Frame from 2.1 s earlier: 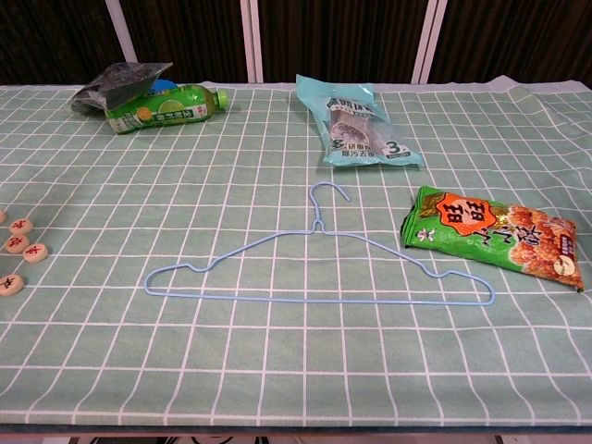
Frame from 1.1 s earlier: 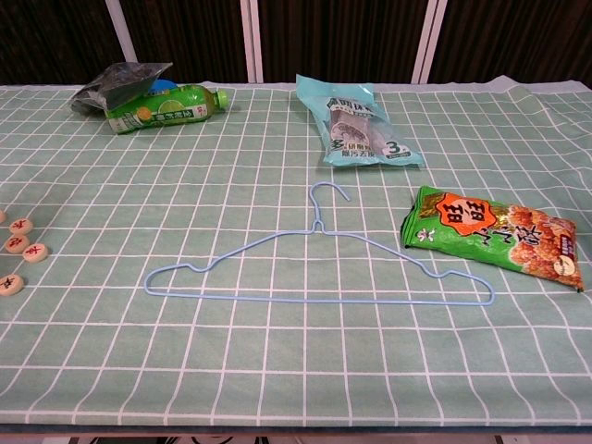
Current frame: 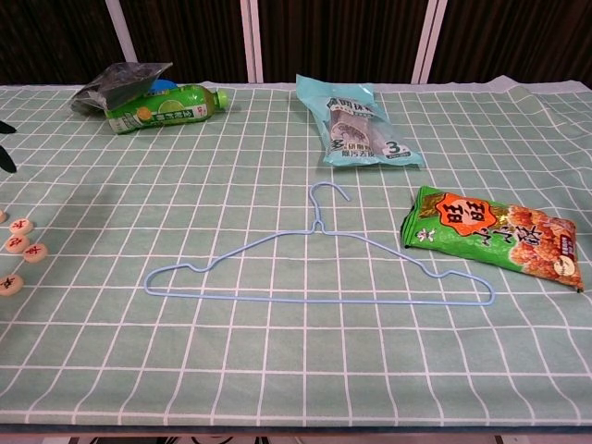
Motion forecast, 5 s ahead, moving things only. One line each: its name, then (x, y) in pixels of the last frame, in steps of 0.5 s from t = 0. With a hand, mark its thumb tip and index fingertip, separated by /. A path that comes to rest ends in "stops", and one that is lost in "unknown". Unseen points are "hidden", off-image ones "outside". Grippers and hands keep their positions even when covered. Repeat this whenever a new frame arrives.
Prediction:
wooden chess piece with red character: (35, 253) (35, 253) (35, 253) (35, 253) (35, 253) (35, 252) (33, 252) (15, 247) (0, 262) (2, 275) (8, 275)
left black robot hand: (0, 211)/(15, 171) (19, 245)/(49, 210) (23, 254)/(48, 225) (26, 260)/(49, 232) (30, 263)/(50, 237) (32, 263)/(46, 243) (31, 264)/(44, 244) (10, 260)/(27, 240) (0, 275)/(0, 253) (1, 287)/(9, 265) (3, 287)/(20, 266)

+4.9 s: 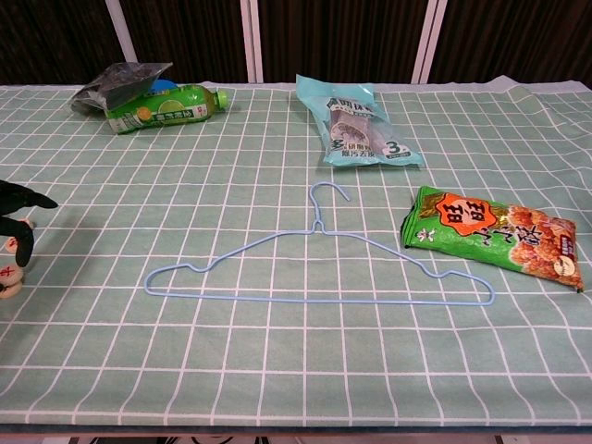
left black robot hand: (4, 287)/(20, 265) (0, 290)/(17, 269) (0, 290)/(14, 269) (0, 290)/(17, 267) (0, 291)/(17, 269) (0, 292)/(15, 271) (0, 287)/(10, 263) (0, 290)/(1, 267) (0, 292)/(5, 271) (0, 286)/(2, 263) (0, 253)/(19, 226)

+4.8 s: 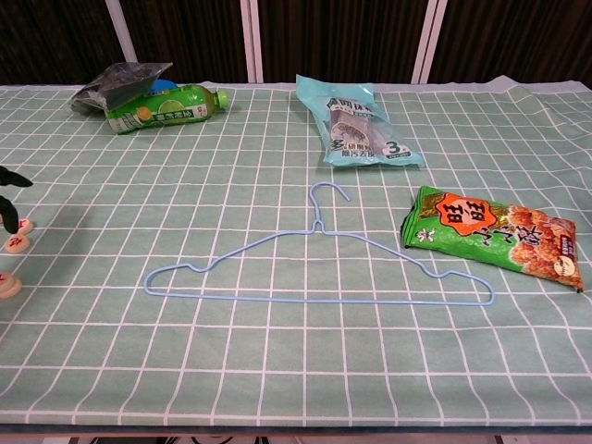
wooden chess piece with red character: (17, 243) (17, 243) (17, 243) (15, 245) (14, 246) (15, 238) hidden hidden (0, 272) stops
left black robot hand: (0, 261)/(13, 232) (0, 241)/(29, 216) (10, 249)/(32, 227) (9, 253)/(27, 233) (8, 256)/(24, 238) (8, 249)/(24, 230) (2, 262)/(8, 244) (0, 278)/(0, 258) (0, 284)/(1, 265) (0, 286)/(5, 267) (0, 287)/(7, 265)

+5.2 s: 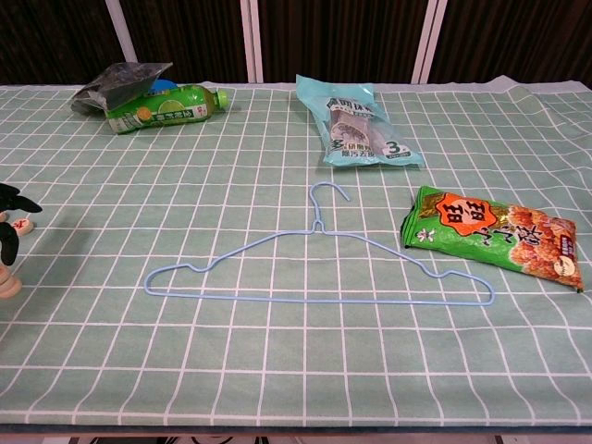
wooden chess piece with red character: (21, 227) (21, 227) (21, 227) (21, 227) (21, 227) (18, 228) (10, 229) (9, 224) (12, 213) hidden hidden
left black robot hand: (0, 287)/(7, 265) (0, 282)/(14, 258) (0, 233)/(11, 206) (4, 225)/(25, 202) (12, 233)/(30, 213) (18, 241)/(31, 225) (13, 241)/(24, 225) (10, 235)/(23, 220) (10, 230)/(21, 214) (0, 260)/(0, 243) (0, 276)/(0, 259)

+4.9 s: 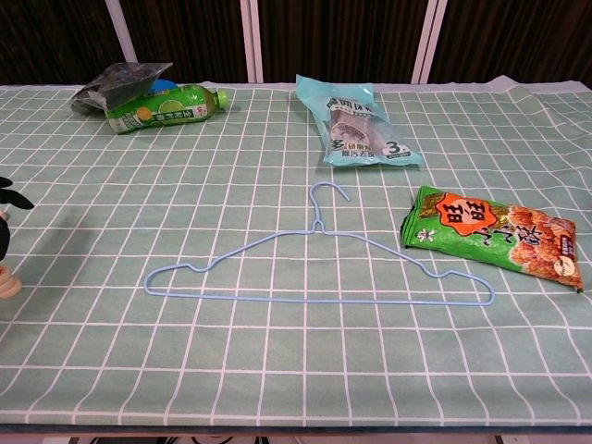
left black robot hand: (0, 276)/(0, 259) (0, 277)/(2, 260) (0, 277)/(5, 260) (0, 277)/(10, 258) (0, 277)/(14, 256) outside (0, 217)/(3, 192) (0, 224)/(5, 204) (0, 230)/(4, 213) stops

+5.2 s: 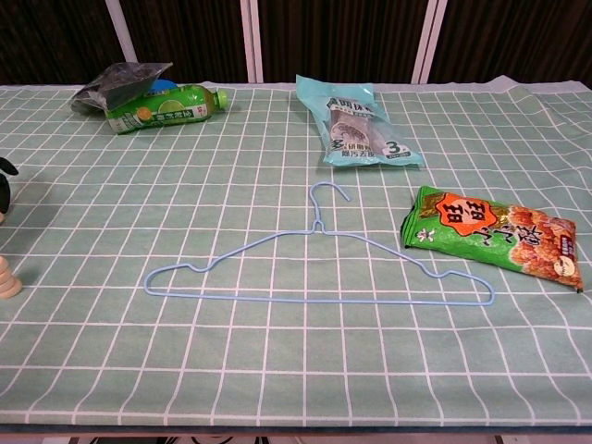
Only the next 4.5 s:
wooden chess piece with red character: (0, 218) (5, 216) (9, 220) hidden hidden (0, 258) stops
left black robot hand: (0, 228)/(4, 213) (2, 228)/(18, 209) (3, 239)/(19, 219) (0, 260)/(0, 240) (0, 266)/(0, 248) (0, 271)/(1, 253) (0, 274)/(2, 255) (0, 274)/(1, 255) (0, 273)/(4, 253) (0, 252)/(1, 227)

